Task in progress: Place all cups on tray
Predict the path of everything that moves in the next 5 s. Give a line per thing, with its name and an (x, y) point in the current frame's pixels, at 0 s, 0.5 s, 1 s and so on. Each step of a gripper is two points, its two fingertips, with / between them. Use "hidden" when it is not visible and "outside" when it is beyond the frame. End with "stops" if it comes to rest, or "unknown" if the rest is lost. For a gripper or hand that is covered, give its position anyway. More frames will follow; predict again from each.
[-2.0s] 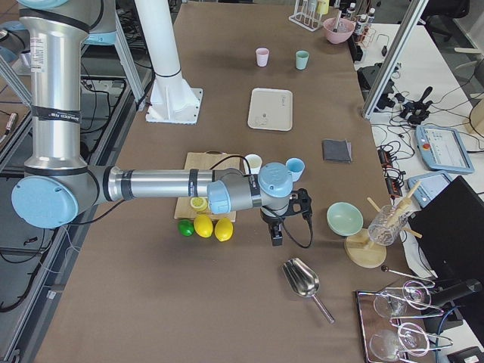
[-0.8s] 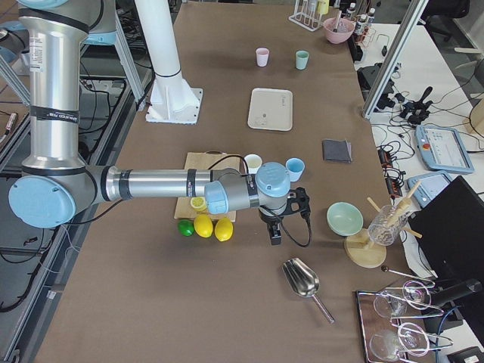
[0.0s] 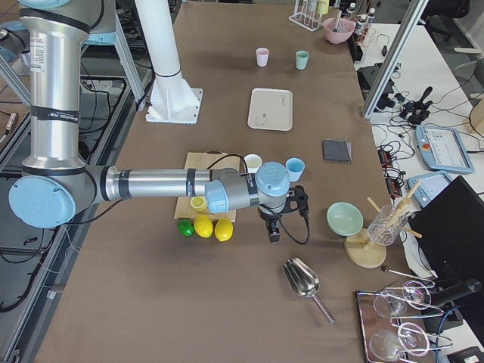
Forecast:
cream cup: (253, 166) (253, 166) (253, 166) (253, 166) (256, 157) (260, 147) (261, 134) (262, 120) (263, 112) stops
robot's left gripper: outside (266, 2)/(264, 7) (266, 17)/(265, 22) (265, 26)/(263, 32) (264, 34)/(262, 39) (263, 44)/(261, 49) (261, 51)/(261, 53) (267, 56)/(266, 56) (268, 73)/(268, 73) (265, 80)/(265, 80) (265, 78)/(265, 83)
robot's right gripper: (267, 210)/(272, 235) (267, 182)/(269, 205) (263, 163)/(264, 182) (256, 159)/(259, 176) (253, 163)/(254, 172) (258, 156)/(258, 157) (266, 134)/(266, 134) (269, 117)/(269, 117) (265, 113)/(265, 113) (263, 114)/(263, 115) (270, 103)/(269, 115)

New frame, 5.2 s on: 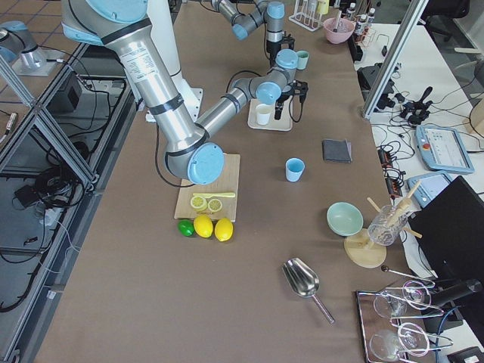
blue cup: (294, 169) (294, 169) (294, 169) (296, 162) (298, 152) (300, 142) (296, 120) (292, 114) (287, 115) (283, 115) (281, 115)
green cup: (302, 60) (302, 60) (302, 60) (301, 60) (300, 60) (300, 60) (302, 61) hidden hidden hidden (287, 90)
robot's left gripper: (272, 68)/(273, 75) (293, 44)/(292, 52) (299, 39)/(298, 48) (301, 38)/(300, 47) (302, 43)/(301, 52) (297, 52)/(297, 56) (299, 56)/(299, 56) (296, 68)/(296, 68) (286, 81)/(286, 81) (284, 82)/(284, 85) (290, 60)/(291, 68)
robot's right gripper: (280, 104)/(278, 120) (301, 141)/(303, 159) (301, 166)/(303, 183) (293, 167)/(294, 182) (291, 170)/(291, 173) (298, 149)/(298, 150) (296, 122)/(296, 123) (284, 115)/(284, 115) (279, 117)/(279, 118) (281, 112)/(280, 117) (296, 108)/(295, 124)

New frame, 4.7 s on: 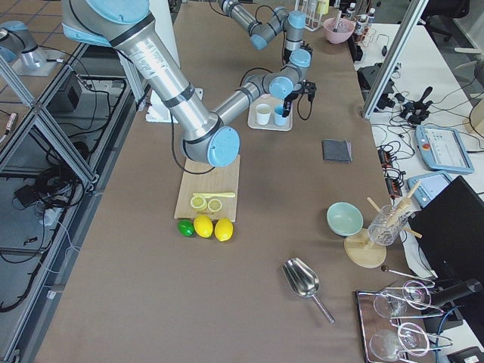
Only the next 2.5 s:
robot's left gripper: (285, 78)/(286, 84) (291, 49)/(291, 57) (296, 15)/(293, 23) outside/(284, 5) outside/(282, 3) outside/(280, 4)
robot's right gripper: (284, 108)/(284, 116) (301, 120)/(300, 137) (306, 172)/(310, 193) (298, 209)/(305, 233) (296, 216)/(303, 240) (296, 217)/(303, 241)

